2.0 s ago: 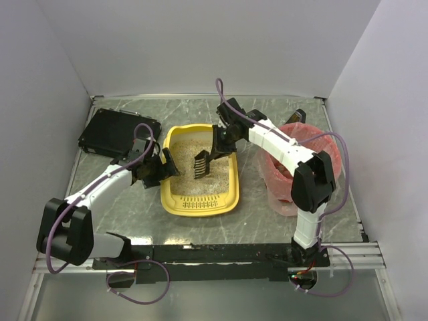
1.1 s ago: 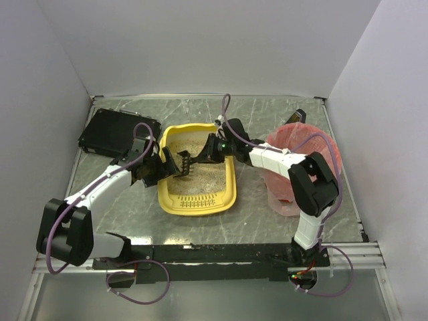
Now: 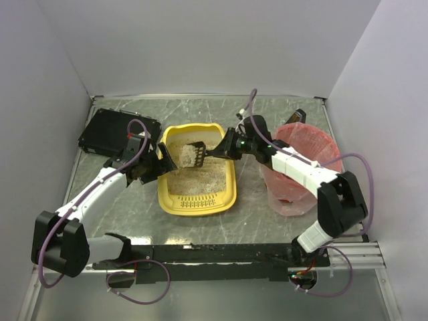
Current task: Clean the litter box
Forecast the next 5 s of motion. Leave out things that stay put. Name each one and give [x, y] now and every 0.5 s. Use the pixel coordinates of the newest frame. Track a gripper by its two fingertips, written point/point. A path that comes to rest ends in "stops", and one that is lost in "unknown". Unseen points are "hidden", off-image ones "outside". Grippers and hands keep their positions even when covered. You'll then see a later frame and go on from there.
black slotted litter scoop: [200, 154] [207, 152] [205, 143] [212, 141] [210, 143] [207, 146] [206, 144] [207, 141] [217, 138] [268, 132] [301, 140]
beige litter clump: [188, 154] [194, 153] [192, 144] [200, 144] [199, 147] [196, 149] [195, 147] [195, 146] [204, 141] [253, 132] [288, 138]
robot's left gripper: [157, 177]/[176, 168] [157, 175]/[175, 164] [155, 169]/[173, 158] [155, 170]/[173, 159] [154, 171]/[172, 159] [152, 171]/[170, 159] [152, 174]/[170, 162] [151, 177]/[169, 166] [153, 176]/[171, 164] [157, 171]/[174, 160] [158, 173]/[175, 163]
robot's right gripper: [212, 154]/[213, 154] [223, 154]/[225, 155] [227, 146]/[228, 147] [233, 143]/[234, 145] [230, 144]/[231, 146] [227, 146]/[228, 147] [226, 145]/[227, 147] [227, 143]/[228, 145] [238, 140]/[239, 142] [288, 138]/[288, 139] [316, 150]/[316, 152]

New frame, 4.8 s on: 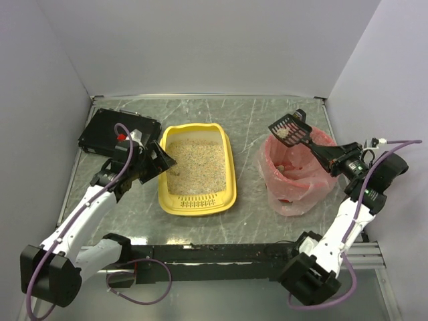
black slotted litter scoop: [295, 134] [312, 150] [323, 162] [330, 159] [288, 145] [224, 148] [201, 159] [196, 163] [187, 162] stops
beige litter clump: [283, 132] [298, 148] hidden hidden hidden hidden hidden hidden hidden hidden hidden
robot's left gripper: [158, 172]/[175, 162] [158, 174]/[176, 164] [159, 174]/[176, 164] [158, 176]/[176, 165] [157, 174]/[175, 164] [156, 174]/[173, 163] [156, 177]/[173, 165] [158, 182]/[175, 170] [160, 182]/[177, 170] [157, 183]/[174, 171] [156, 181]/[173, 169]
robot's right gripper: [313, 146]/[312, 148] [323, 156]/[324, 159] [321, 168]/[324, 170] [335, 168]/[338, 170] [306, 145]/[308, 146] [229, 152]/[231, 152] [206, 151]/[209, 152] [200, 158]/[203, 158] [193, 158]/[195, 158] [191, 157]/[193, 158] [194, 157]/[196, 158]

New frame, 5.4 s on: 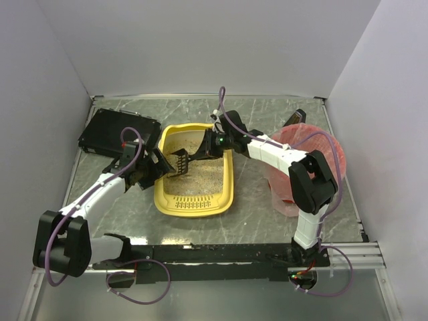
black slotted litter scoop: [185, 162] [184, 162] [184, 161] [184, 161] [186, 159] [188, 157] [199, 156] [206, 155] [208, 153] [211, 152] [214, 152]
beige litter clump: [172, 170] [171, 169] [172, 168] [172, 167] [174, 165] [175, 162] [185, 161] [191, 160] [193, 158] [195, 156] [198, 156]
robot's left gripper: [156, 181]/[173, 169] [156, 182]/[173, 170] [155, 185]/[172, 173] [157, 186]/[175, 175] [157, 183]/[175, 172] [158, 183]/[175, 171] [159, 182]/[177, 171] [161, 183]/[180, 173] [160, 181]/[179, 171] [163, 184]/[181, 175] [165, 183]/[182, 174]
robot's right gripper: [195, 157]/[197, 158] [195, 161]/[197, 161] [193, 160]/[195, 160] [193, 159]/[195, 160] [200, 159]/[202, 160] [200, 157]/[202, 157] [212, 157]/[214, 158] [221, 156]/[223, 156] [226, 156]/[227, 156] [231, 157]/[232, 158] [231, 158]/[232, 158]

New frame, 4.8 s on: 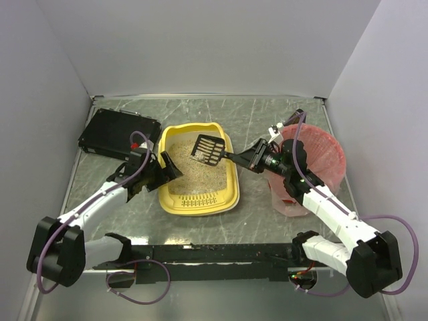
black slotted litter scoop: [214, 152] [213, 152] [211, 158] [209, 155] [208, 152] [211, 148] [219, 142] [266, 126] [295, 132] [321, 152] [325, 167]
beige litter clump: [199, 156] [198, 156] [194, 161] [191, 156] [195, 153] [201, 150] [207, 142] [248, 124] [279, 128] [306, 148] hidden
robot's left gripper: [164, 183]/[182, 174] [167, 183]/[183, 174] [165, 183]/[182, 173] [164, 184]/[181, 175] [164, 184]/[180, 174] [161, 183]/[178, 173] [158, 180]/[176, 170] stops
robot's right gripper: [232, 157]/[233, 158] [229, 159]/[230, 160] [228, 161]/[229, 163] [229, 158]/[229, 160] [230, 156]/[230, 157] [234, 155]/[235, 156] [239, 147]/[240, 149] [295, 137]/[295, 139] [313, 146]/[313, 148] [329, 161]/[330, 163] [327, 171]/[330, 173]

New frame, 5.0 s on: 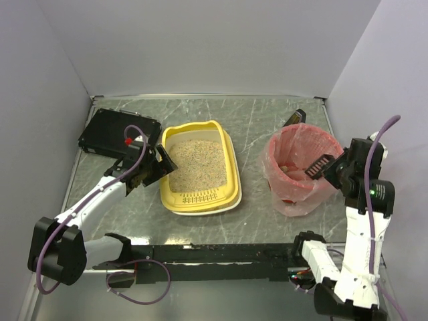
black slotted litter scoop: [324, 167] [332, 165] [305, 138] [292, 134] [282, 130] [283, 129] [287, 129] [290, 129] [282, 130] [266, 130] [258, 130]
yellow litter box rim: [199, 166] [195, 159] [195, 159] [195, 159] [195, 159] [195, 158] [194, 157] [197, 159] [199, 165] [199, 168] [202, 170]
robot's left gripper: [158, 177]/[176, 167] [158, 182]/[177, 172] [154, 185]/[174, 175] [152, 183]/[166, 175] [152, 163]/[166, 156] [152, 157]/[162, 152] [157, 155]/[161, 153] [159, 153]/[160, 153] [160, 155]/[160, 155] [161, 163]/[162, 163] [166, 162]/[166, 162]
robot's right gripper: [325, 171]/[328, 173] [331, 170]/[334, 172] [311, 146]/[314, 146] [289, 142]/[292, 142] [291, 142]/[294, 142] [293, 141]/[296, 141] [296, 142]/[299, 142] [298, 143]/[301, 143] [296, 145]/[299, 145] [280, 143]/[283, 143] [271, 143]/[273, 142]

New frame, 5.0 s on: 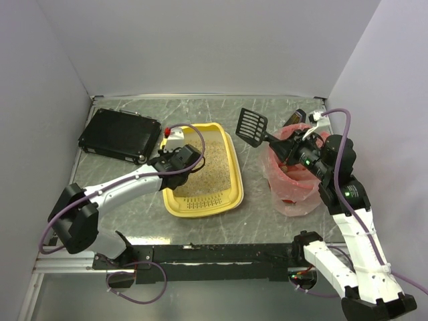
black slotted litter scoop: [257, 130] [257, 130] [260, 130] [260, 131] [260, 132] [261, 132] [256, 134] [223, 145] [212, 179] [208, 179] [197, 189]
robot's left gripper: [166, 162]/[166, 162] [171, 158]/[171, 158] [172, 163]/[172, 163] [170, 158]/[171, 158] [168, 158]/[169, 158] [166, 162]/[171, 162] [162, 154]/[187, 153] [154, 157]/[177, 151] [144, 166]/[165, 156] [154, 176]/[173, 167] [156, 177]/[175, 167]
robot's right gripper: [271, 143]/[273, 142] [270, 142]/[273, 142] [273, 142]/[275, 142] [273, 143]/[275, 143] [273, 144]/[276, 144] [273, 145]/[276, 145] [273, 145]/[276, 145] [243, 151]/[245, 149] [220, 179]/[221, 176] [219, 172]/[220, 170] [209, 181]/[209, 178]

